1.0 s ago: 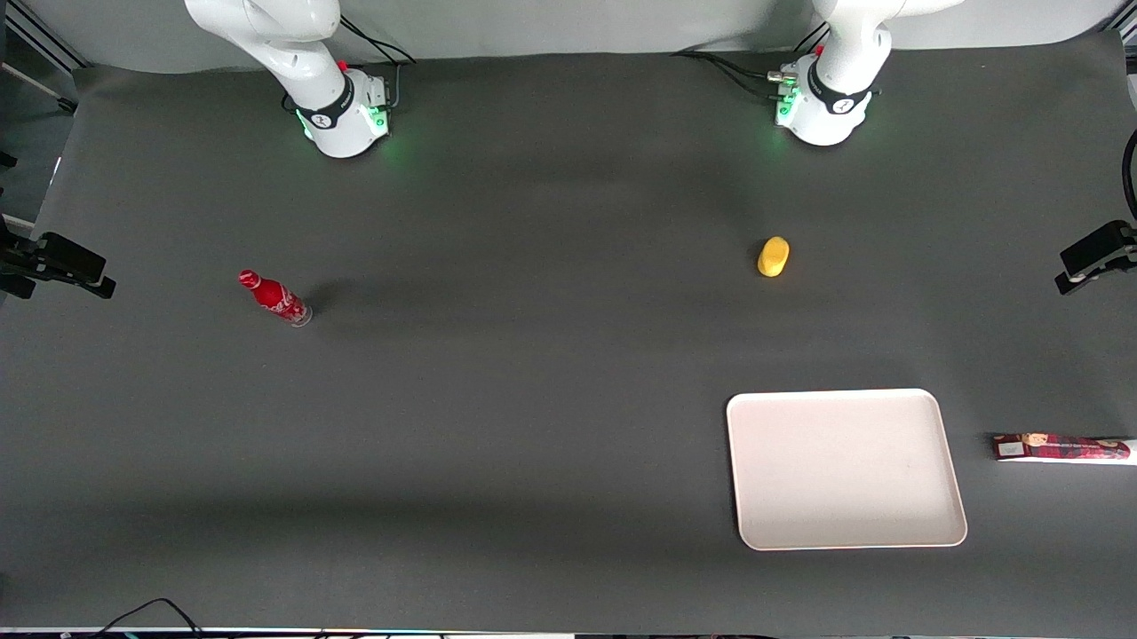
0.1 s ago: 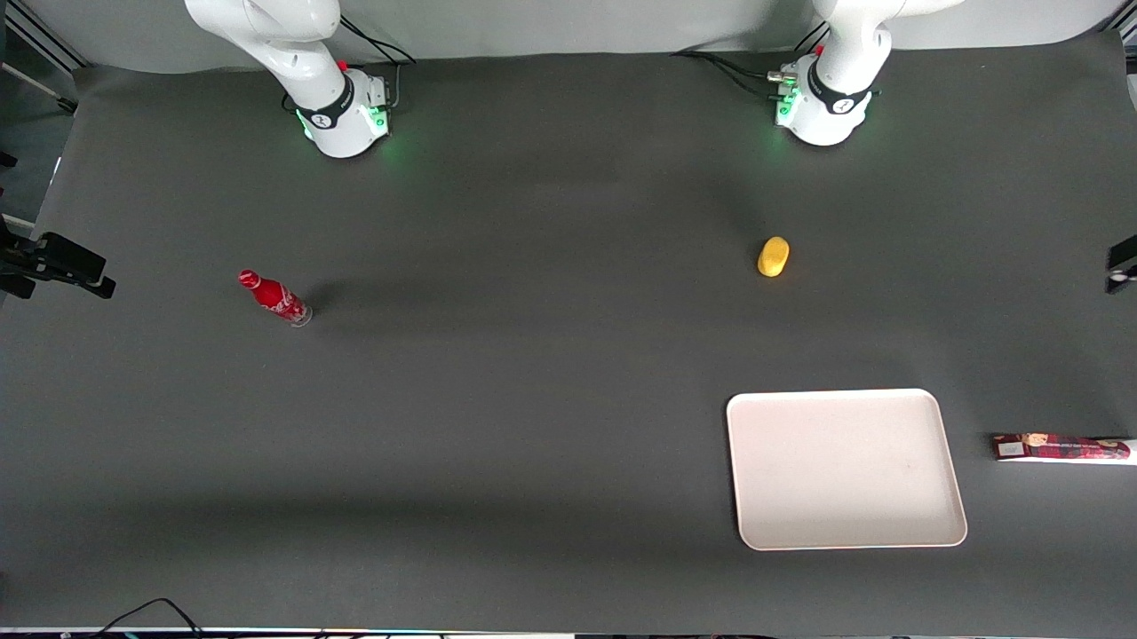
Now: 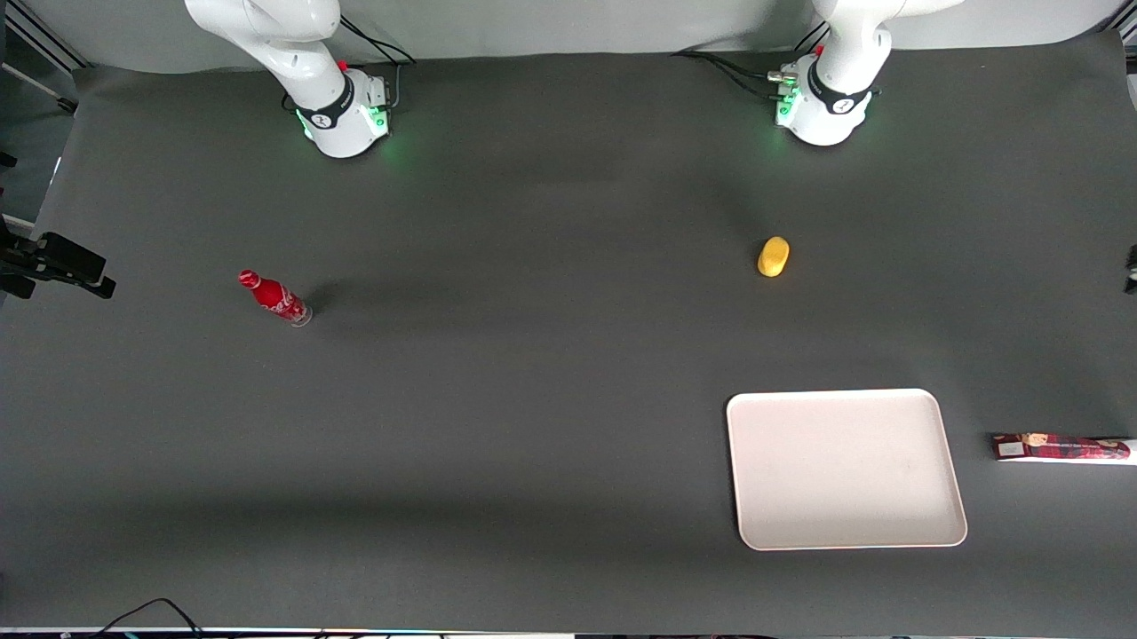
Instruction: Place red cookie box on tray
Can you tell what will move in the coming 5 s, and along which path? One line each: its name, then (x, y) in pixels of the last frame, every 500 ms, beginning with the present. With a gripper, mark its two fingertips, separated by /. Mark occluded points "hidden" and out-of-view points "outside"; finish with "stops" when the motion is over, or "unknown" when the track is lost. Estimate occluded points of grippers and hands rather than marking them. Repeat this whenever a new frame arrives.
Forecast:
red cookie box: (1068, 449) (1068, 449) (1068, 449) (1068, 449) (1068, 449) (1069, 450) (1072, 455) (1088, 452) (1123, 428) (1106, 417) (1057, 424)
gripper: (1129, 291)/outside outside outside (1105, 428)/(1133, 483) (1079, 432)/(1103, 485) (1075, 434)/(1097, 482) (1079, 454)/(1083, 463) (1091, 449)/(1095, 455) outside (1135, 396)/outside (1002, 459)/(1008, 459)

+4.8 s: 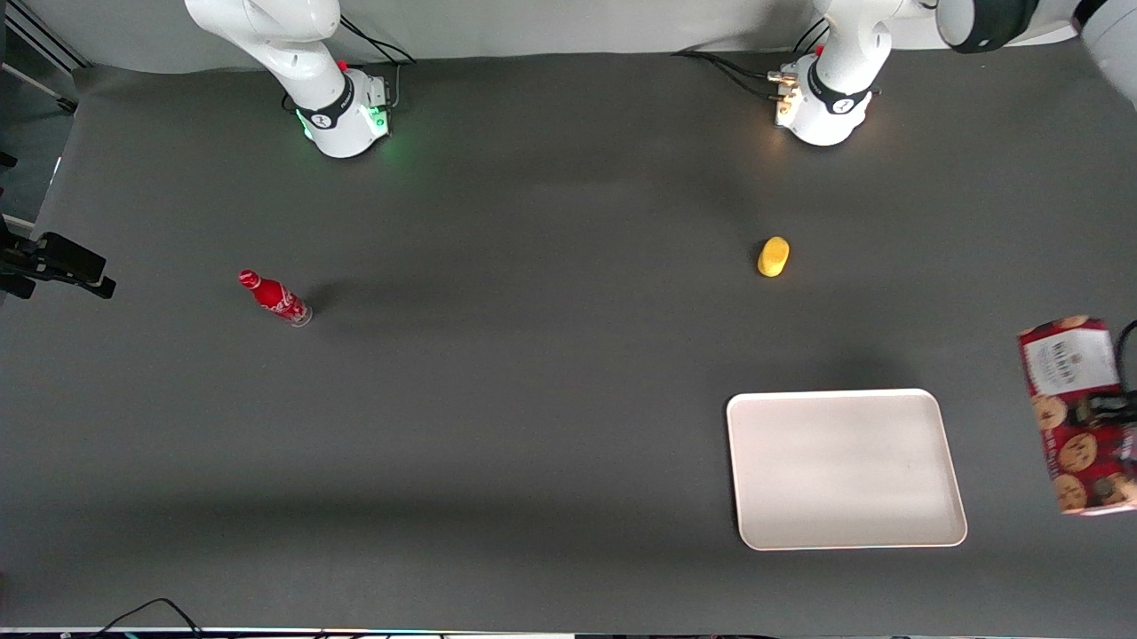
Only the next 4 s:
red cookie box: (1082, 415) (1028, 435) (974, 455) (939, 467) stops
gripper: (1069, 420)/(1075, 420) (957, 479)/(962, 479) (939, 472)/(943, 472) (934, 471)/(938, 470) (929, 477)/(965, 474) (969, 457)/(1025, 450) (1010, 387)/(1080, 384) (1012, 304)/(1093, 304) (1003, 272)/(1082, 271)

